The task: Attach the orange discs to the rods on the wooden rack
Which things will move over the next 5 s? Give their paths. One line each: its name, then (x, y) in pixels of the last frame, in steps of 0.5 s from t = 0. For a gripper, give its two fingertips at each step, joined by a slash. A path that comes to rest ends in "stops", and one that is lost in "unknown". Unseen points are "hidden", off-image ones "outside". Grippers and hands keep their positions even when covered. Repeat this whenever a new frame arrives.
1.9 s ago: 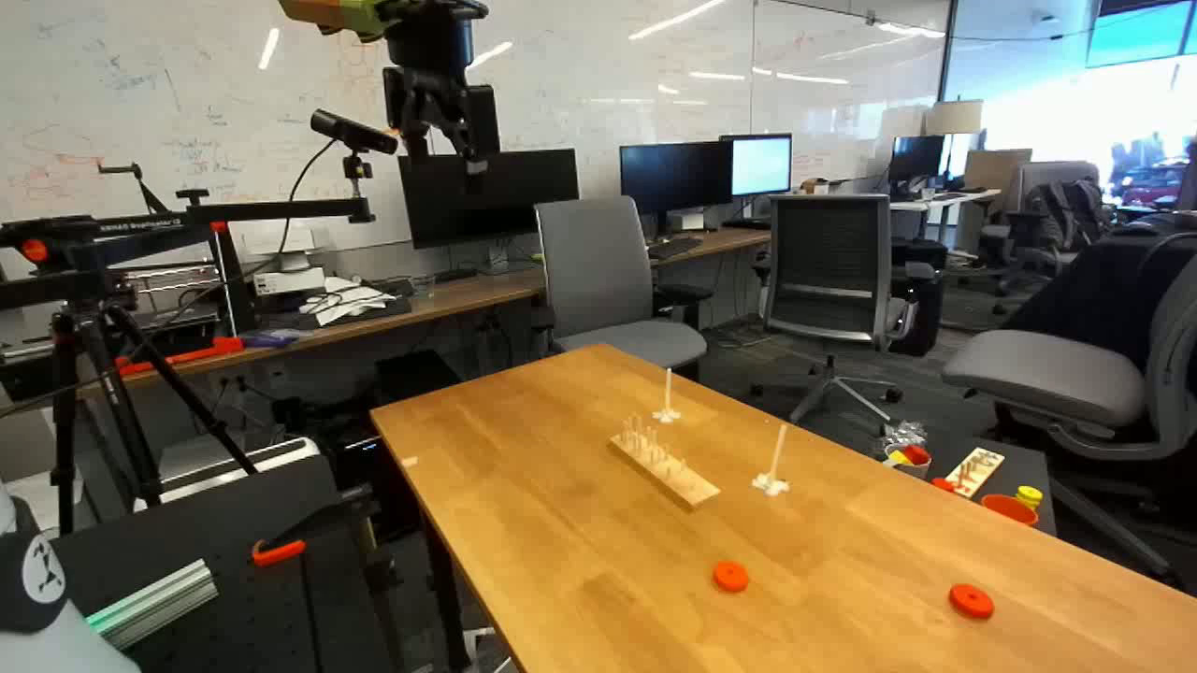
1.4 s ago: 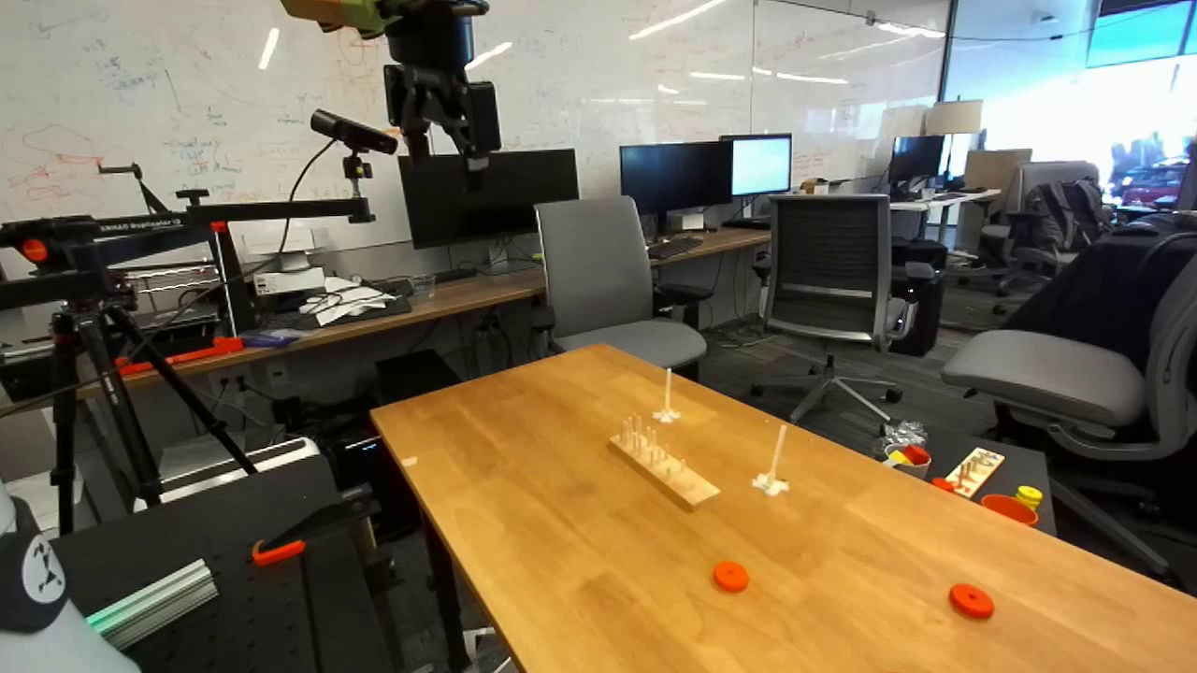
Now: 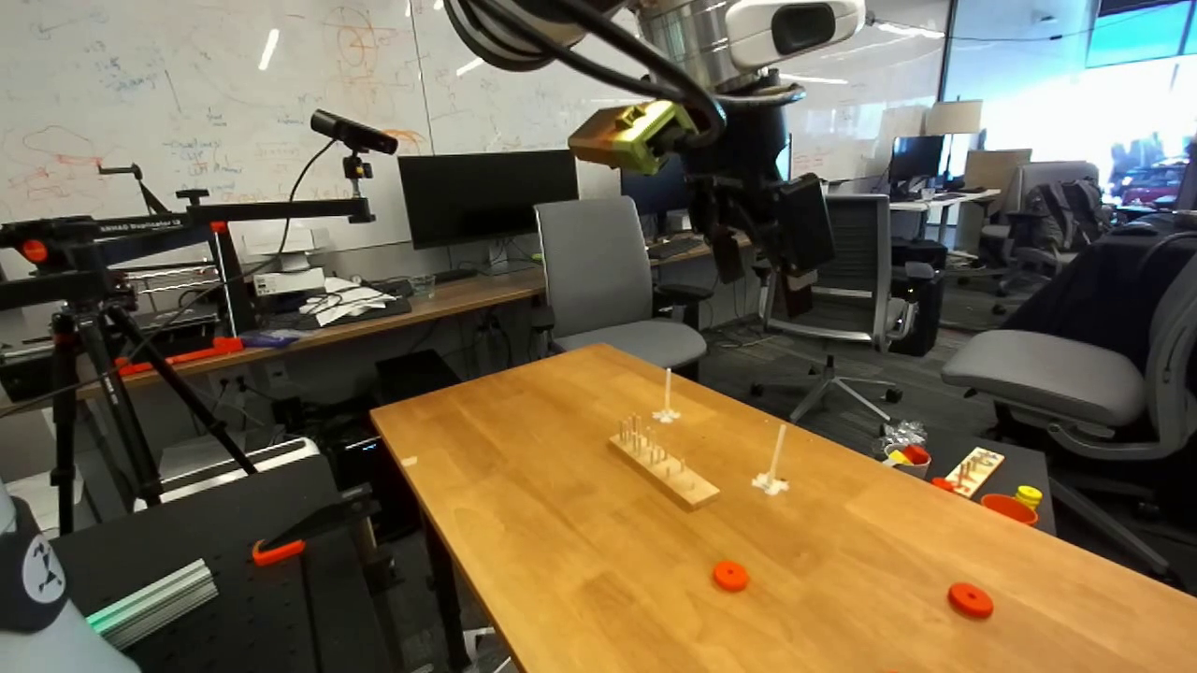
gripper: (798, 313)/(735, 283) (814, 359)/(752, 320) (846, 383)/(782, 339) (877, 418)/(817, 362) (941, 521)/(887, 442) (954, 586)/(913, 507) (940, 586)/(904, 512) outside/(905, 620) outside/(909, 620) outside/(912, 652) outside/(908, 658)

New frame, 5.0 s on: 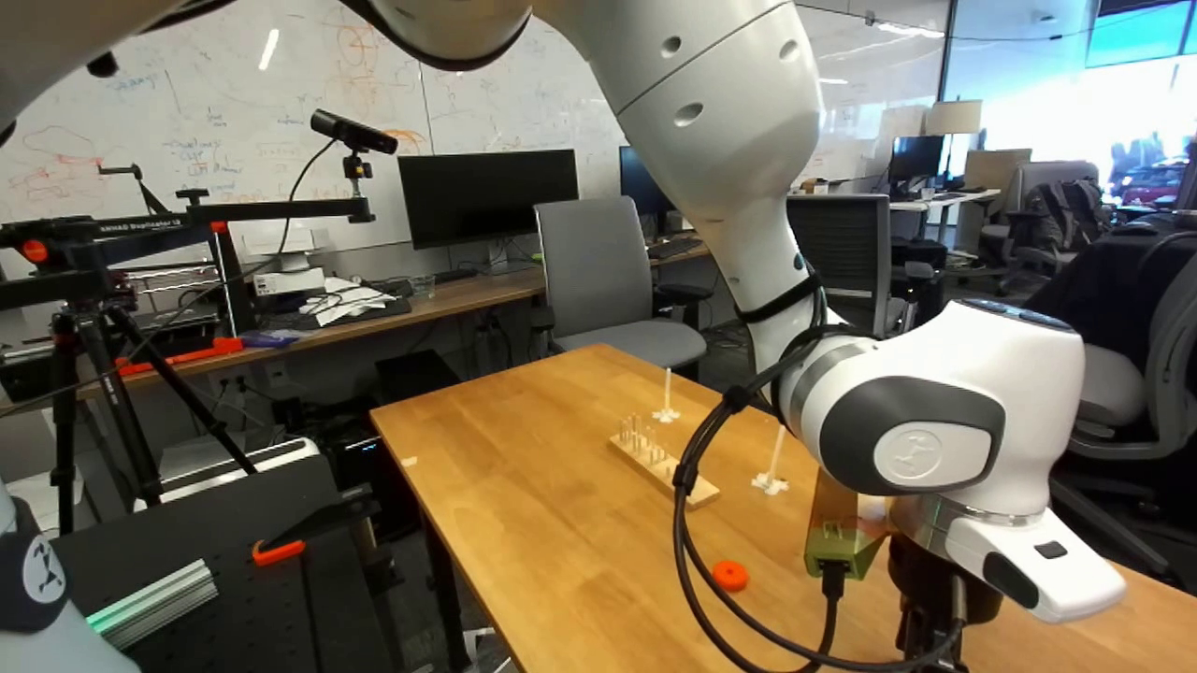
orange disc: hidden hidden (907, 669) (913, 635) (893, 560) (829, 498) (765, 473) (717, 467) (689, 465) (679, 463) (675, 461)
gripper: outside/(908, 658) outside/(906, 660) outside outside/(928, 658) (909, 585)/(909, 555) (842, 521)/(840, 496) (775, 488)/(771, 468) (722, 483)/(718, 465) (696, 484)/(692, 468) (686, 474)/(681, 459) (683, 474)/(678, 458)

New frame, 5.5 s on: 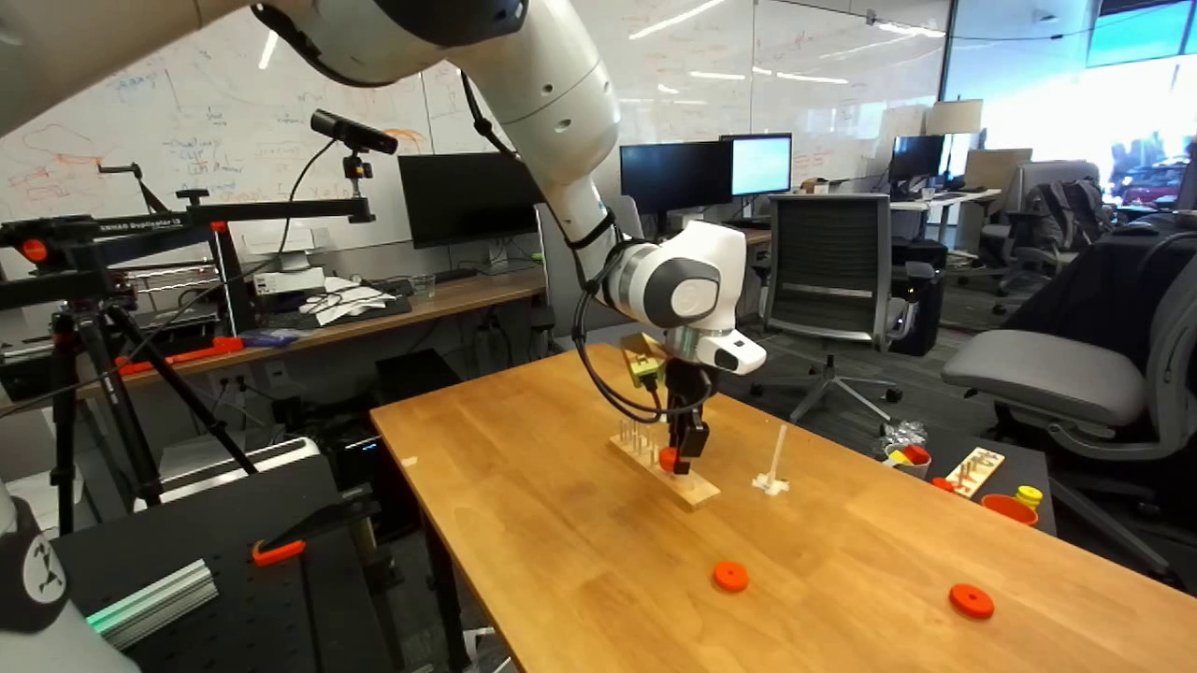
gripper: (681, 473)/(675, 458) (679, 472)/(673, 458) (680, 475)/(674, 460) (680, 475)/(675, 461) (679, 475)/(674, 461) (677, 476)/(672, 462) (668, 488)/(663, 474) (669, 495)/(664, 480) (686, 505)/(675, 473) (746, 480)/(729, 449) (782, 543)/(768, 503)

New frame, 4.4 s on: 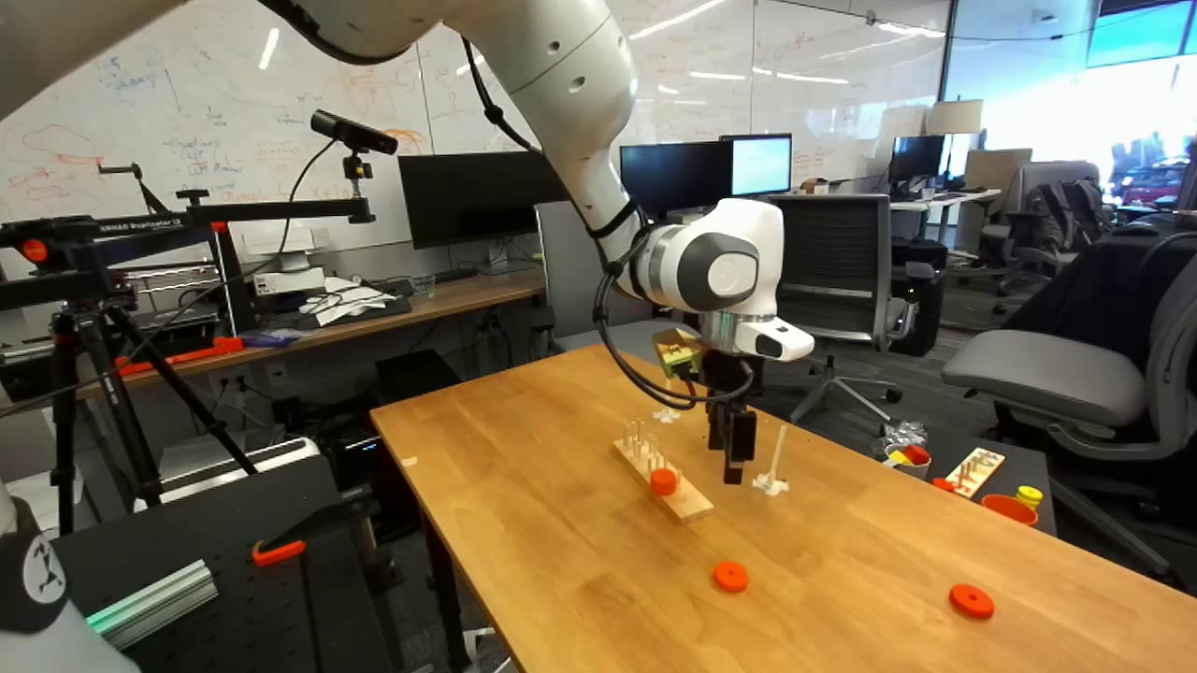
orange disc: (729, 576) (729, 576) (729, 576) (729, 576) (729, 576) (732, 575) (738, 573) (739, 555) (724, 516) (703, 497) (694, 490)
gripper: (732, 483)/(716, 451) (779, 527)/(764, 488) (770, 581)/(760, 535) (749, 597)/(745, 549) (731, 604)/(734, 555) (723, 597)/(731, 560) (733, 592)/(739, 570) (738, 571)/(742, 549) (722, 527)/(726, 507) (701, 512)/(703, 493) (692, 499)/(693, 482)

